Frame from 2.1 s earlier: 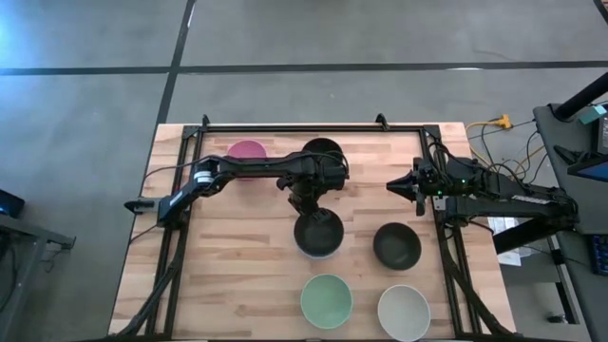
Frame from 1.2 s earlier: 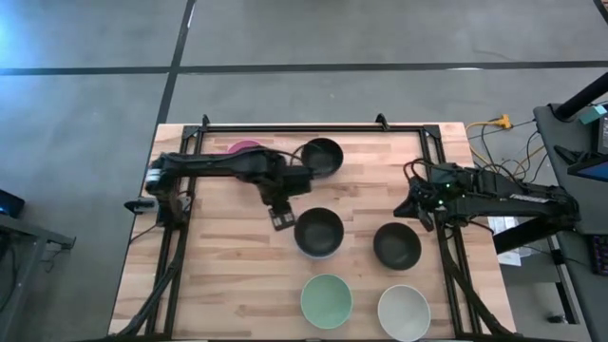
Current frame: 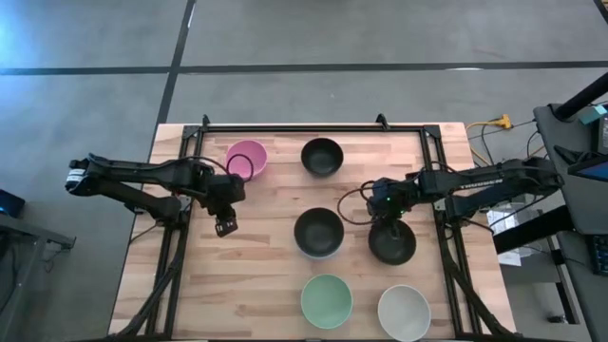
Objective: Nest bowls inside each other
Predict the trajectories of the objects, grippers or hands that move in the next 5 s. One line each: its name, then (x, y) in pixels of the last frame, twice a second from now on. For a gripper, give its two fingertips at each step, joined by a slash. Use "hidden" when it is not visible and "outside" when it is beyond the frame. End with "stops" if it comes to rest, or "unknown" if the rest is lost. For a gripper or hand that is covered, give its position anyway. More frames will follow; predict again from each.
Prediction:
black bowl: (392, 242) (393, 245) (393, 247) (381, 243) (350, 228) (318, 214) (315, 224) (316, 230) stops
robot's left gripper: (234, 213)/(235, 219) (232, 214)/(234, 220) (233, 215)/(234, 222) (235, 215)/(236, 222) (243, 215)/(244, 221) (247, 215)/(249, 221) (238, 218)/(240, 224) (234, 220)/(235, 226) (233, 220)/(234, 226) (233, 220)/(234, 226) (238, 220)/(240, 226)
robot's right gripper: (371, 226)/(371, 224) (374, 231)/(373, 228) (377, 230)/(376, 228) (381, 229)/(381, 229) (366, 213)/(366, 213) (327, 197)/(327, 197) (329, 208)/(329, 208) (329, 210)/(329, 210) (327, 214)/(327, 213) (322, 218)/(327, 212) (326, 190)/(328, 183)

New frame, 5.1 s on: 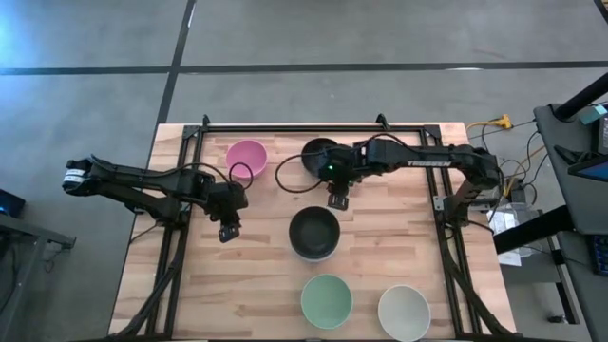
black bowl: (322, 157) (322, 157) (328, 155) (333, 169) (326, 196) (321, 204) (315, 218) (311, 229) stops
robot's left gripper: (240, 220)/(241, 226) (242, 220)/(244, 225) (250, 219)/(253, 224) (251, 220)/(254, 225) (250, 219)/(251, 225) (250, 220)/(251, 226) (250, 220)/(251, 226) (250, 221)/(251, 226) (249, 225)/(250, 231) stops
robot's right gripper: (328, 187)/(329, 180) (334, 176)/(333, 170) (335, 177)/(334, 174) (338, 177)/(338, 177) (332, 225)/(332, 225) (325, 232)/(325, 232) (330, 251)/(330, 251) (325, 252)/(325, 252) (328, 253)/(328, 253) (326, 253)/(326, 253) (325, 256)/(323, 249)

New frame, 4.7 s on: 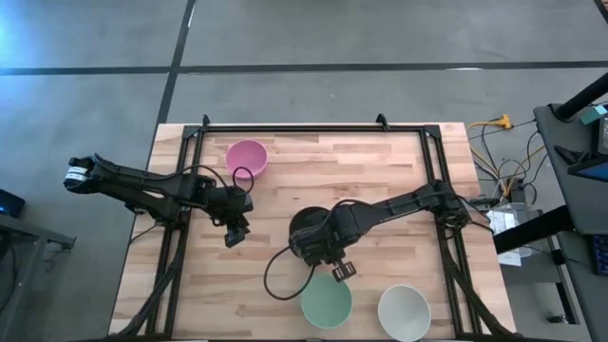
white bowl: (404, 313) (404, 313) (404, 313) (404, 313) (404, 313) (404, 313) (404, 313) (405, 314) (359, 263) (331, 238) (313, 228)
robot's right gripper: (326, 254)/(325, 252) (325, 255)/(322, 248) (324, 254)/(324, 254) (325, 255)/(325, 255) (341, 242)/(341, 242) (378, 280)/(377, 273) (389, 287)/(386, 275) (393, 293)/(393, 291) (367, 252)/(367, 251) (327, 199)/(327, 199) (326, 210)/(326, 210)

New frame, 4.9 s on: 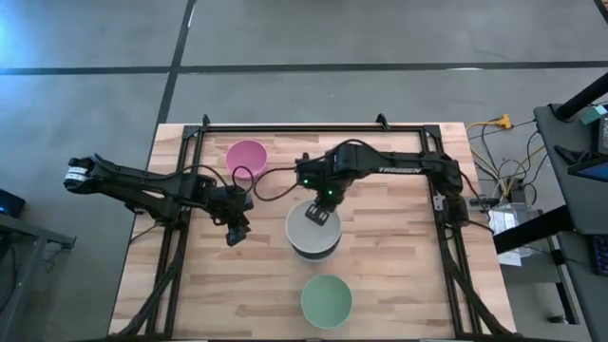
robot's left gripper: (249, 223)/(251, 229) (249, 224)/(250, 229) (249, 223)/(250, 230) (249, 218)/(250, 224) (249, 216)/(250, 223) (249, 215)/(251, 221) (250, 211)/(252, 218) (250, 212)/(252, 218) (250, 212)/(252, 218) (250, 212)/(252, 218) (255, 186)/(257, 193)
robot's right gripper: (324, 209)/(324, 209) (325, 214)/(325, 213) (318, 213)/(323, 207) (318, 203)/(322, 197) (323, 206)/(324, 206) (333, 210)/(333, 210) (325, 208)/(325, 208) (327, 212)/(327, 212) (327, 212)/(327, 212) (325, 213)/(328, 209) (330, 195)/(332, 191)

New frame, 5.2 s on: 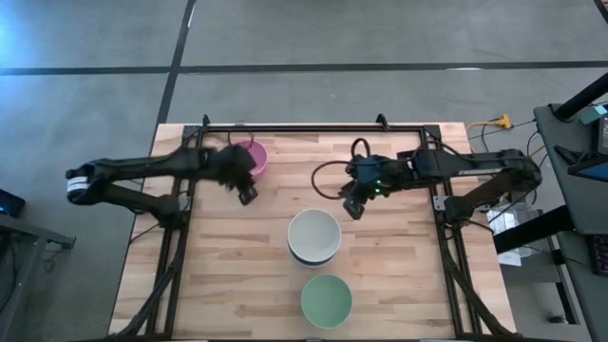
pink bowl: (246, 160) (246, 160) (255, 171) (278, 200) (313, 226) (318, 233) stops
robot's left gripper: (252, 175)/(256, 181) (256, 173)/(260, 177) (254, 170)/(254, 170) (261, 212)/(261, 212) (290, 244)/(290, 244) (296, 248)/(296, 248) (292, 247)/(292, 247) (300, 245)/(294, 249) (295, 243)/(293, 244) (292, 240)/(292, 240) (256, 245)/(256, 245)
robot's right gripper: (339, 193)/(341, 189) (363, 201)/(364, 198) (377, 193)/(379, 190) (376, 185)/(378, 182) (376, 192)/(378, 189) (378, 203)/(380, 201) (379, 210)/(380, 207) (379, 211)/(380, 209) (379, 211)/(380, 209) (379, 212)/(381, 210) (375, 245)/(375, 242)

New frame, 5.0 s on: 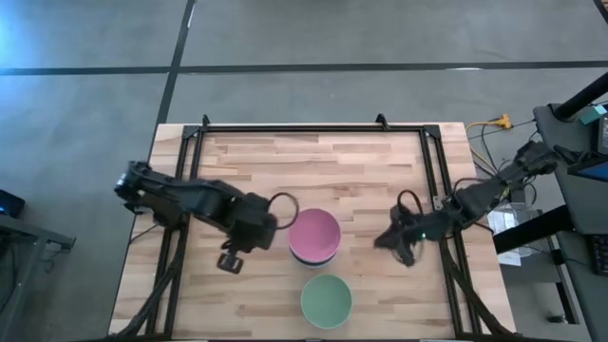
green bowl: (326, 301) (326, 301) (326, 301) (334, 303) (340, 297) (320, 218) (314, 225) (314, 229) (314, 231) stops
robot's left gripper: (256, 245)/(256, 245) (224, 272)/(224, 272) (221, 276)/(221, 277) (221, 276)/(221, 276) (221, 275)/(221, 275) (245, 255)/(245, 255) (255, 235)/(255, 235) stops
robot's right gripper: (375, 245)/(375, 242) (346, 272)/(346, 267) (342, 282)/(349, 274) (347, 296)/(352, 292) (354, 277)/(354, 277) (335, 204)/(335, 204) (329, 207)/(329, 207) (326, 214)/(326, 213) (328, 212)/(328, 212) (326, 212)/(326, 212) (319, 214)/(323, 208)

